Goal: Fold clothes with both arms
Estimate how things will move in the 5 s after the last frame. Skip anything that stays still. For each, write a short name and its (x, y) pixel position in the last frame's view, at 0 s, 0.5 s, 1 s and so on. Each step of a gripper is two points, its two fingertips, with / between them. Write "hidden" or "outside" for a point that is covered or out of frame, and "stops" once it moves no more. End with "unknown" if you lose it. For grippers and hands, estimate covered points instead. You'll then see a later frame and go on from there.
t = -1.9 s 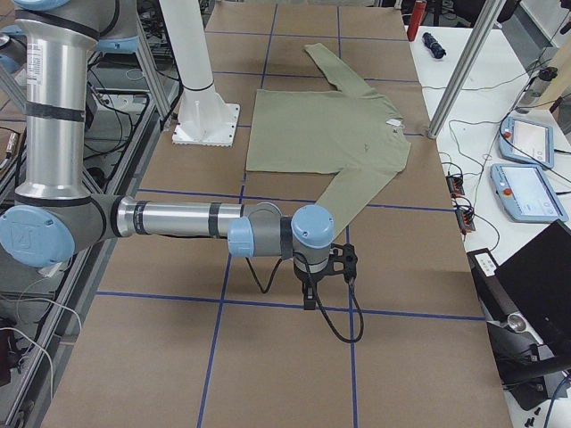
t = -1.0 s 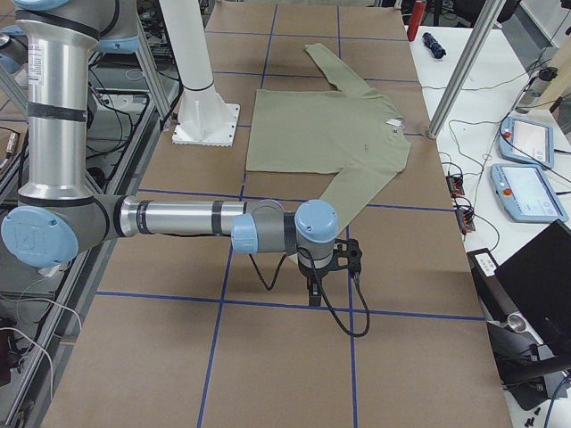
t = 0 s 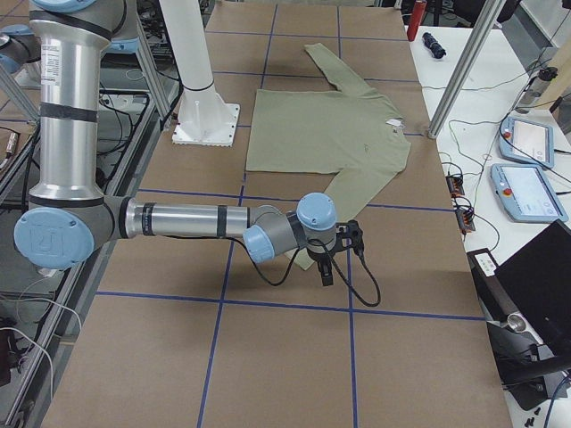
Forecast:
robot's right gripper: (321, 252)/(327, 280) (311, 240)/(315, 266) (302, 239)/(305, 263) (295, 245)/(298, 269) (293, 248)/(295, 271) (292, 246)/(294, 269) (291, 250)/(293, 266) (291, 252)/(292, 258) (294, 249)/(294, 251) (304, 231)/(304, 232) (336, 176)/(337, 178)

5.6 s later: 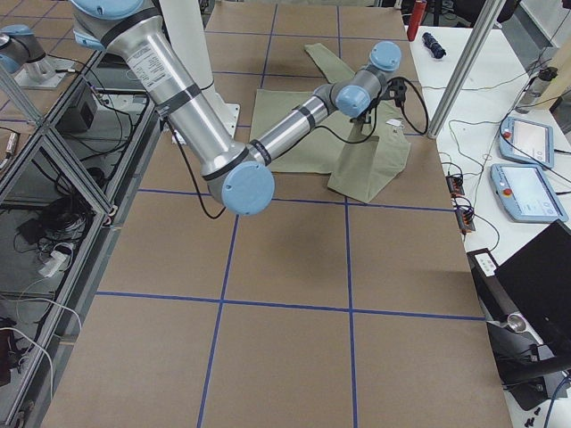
robot's left gripper: outside outside outside/(333, 1) outside/(333, 2) outside/(334, 2) outside/(337, 2) (343, 3)/(340, 10) (334, 24)/(334, 31) (320, 34)/(322, 41) (314, 39)/(318, 47) (313, 40)/(316, 48)
robot's right gripper: (361, 108)/(362, 109) (349, 81)/(349, 82) (336, 80)/(336, 81) (331, 80)/(331, 81) (328, 76)/(329, 78) (323, 67)/(328, 78) (324, 68)/(328, 82) (332, 90)/(334, 105) (339, 124)/(342, 140) (335, 138)/(339, 156) (333, 138)/(337, 156)

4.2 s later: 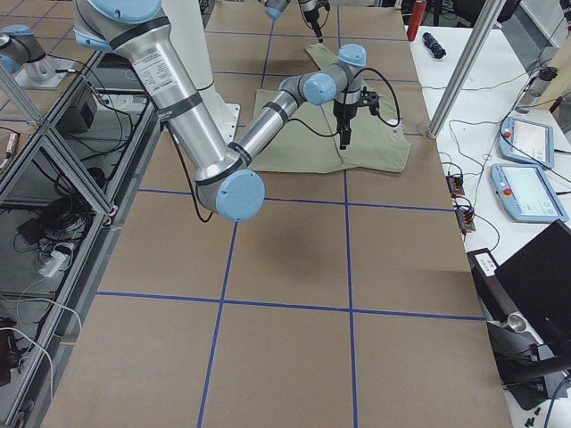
robot's left gripper: (317, 36)/(320, 43) (314, 39)/(317, 47) (312, 40)/(316, 48) (312, 42)/(315, 49) (311, 45)/(314, 50) (313, 47)/(314, 50) (311, 47)/(311, 47) (318, 51)/(318, 51) (340, 61)/(340, 61) (361, 68)/(362, 68) (351, 95)/(351, 95)
robot's right gripper: (339, 131)/(342, 148) (334, 138)/(338, 156) (333, 138)/(337, 156) (333, 137)/(337, 155) (333, 137)/(337, 155) (333, 137)/(336, 155) (332, 138)/(336, 156) (330, 148)/(333, 166) (327, 166)/(329, 186) (326, 171)/(327, 192) (326, 171)/(327, 192)

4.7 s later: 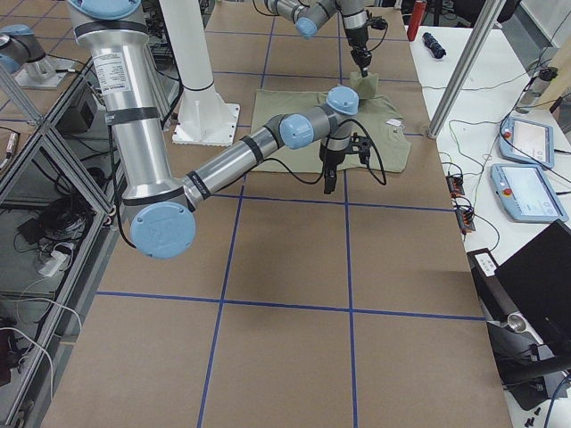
robot's left gripper: (362, 80)/(363, 80) (346, 104)/(347, 105) (337, 123)/(337, 123) (323, 138)/(330, 142) (326, 124)/(332, 130) (324, 92)/(326, 99) (316, 64)/(316, 72) (314, 60)/(314, 67) stops
robot's right gripper: (326, 172)/(327, 193) (326, 171)/(327, 192) (327, 171)/(328, 192) (327, 169)/(328, 190) (327, 162)/(328, 183) (310, 150)/(308, 169) (282, 144)/(279, 161) (265, 151)/(262, 166) (258, 158)/(255, 173) (253, 160)/(250, 174) (251, 163)/(249, 175)

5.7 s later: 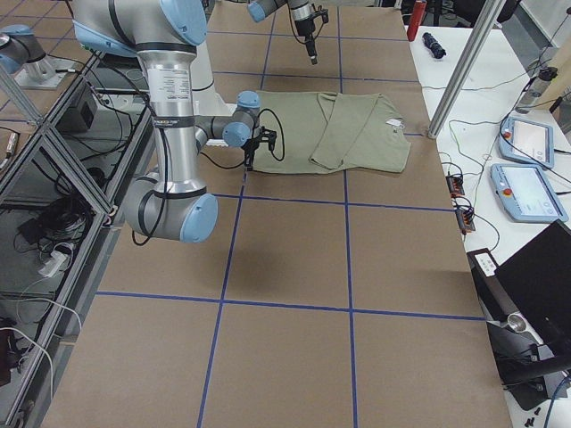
olive green long-sleeve shirt: (326, 132) (327, 131) (328, 130) (329, 130) (329, 130) (329, 130) (329, 130) (329, 130) (327, 129) (326, 128) (314, 126)
robot's left gripper: (315, 58)/(315, 65) (313, 58)/(314, 66) (294, 70)/(297, 78) (269, 83)/(273, 92) (265, 86)/(269, 95) (260, 88)/(263, 98) (259, 90)/(262, 98) (260, 94)/(261, 97) (260, 94)/(260, 94) (256, 82)/(256, 83) (246, 73)/(247, 73)
robot's right gripper: (250, 169)/(250, 170) (250, 161)/(250, 162) (250, 149)/(250, 150) (253, 147)/(253, 148) (254, 146)/(254, 147) (255, 146)/(255, 147) (256, 146)/(256, 147) (257, 146)/(257, 147) (257, 146)/(257, 146) (255, 146)/(255, 146) (239, 142)/(238, 143)

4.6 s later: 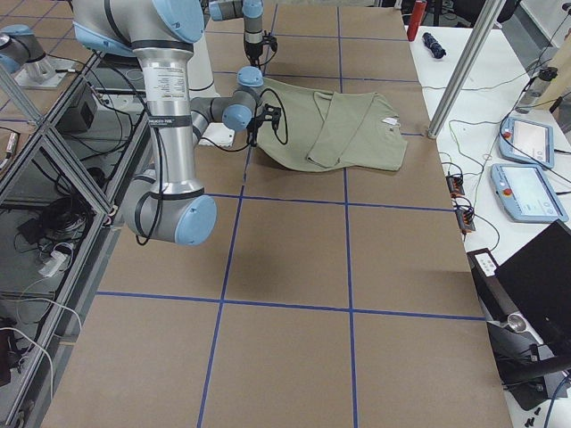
olive green long-sleeve shirt: (326, 128) (311, 126) (297, 124) (306, 124) (314, 124) (319, 126) (325, 127) (327, 128) stops
robot's left gripper: (255, 80)/(255, 81) (243, 71)/(243, 71) (230, 63)/(230, 64) (245, 63)/(246, 63) (276, 60)/(276, 60) (301, 64)/(301, 65) (325, 74)/(325, 75) (338, 80)/(339, 80) (342, 80)/(342, 80) stops
robot's right gripper: (254, 145)/(253, 146) (234, 140)/(234, 141) (221, 135)/(221, 136) (243, 129)/(243, 130) (277, 127)/(277, 128) (309, 128)/(309, 129) (327, 138)/(327, 139) (341, 150)/(340, 151) (350, 152)/(349, 153) (356, 151)/(356, 152) (360, 152)/(360, 152)

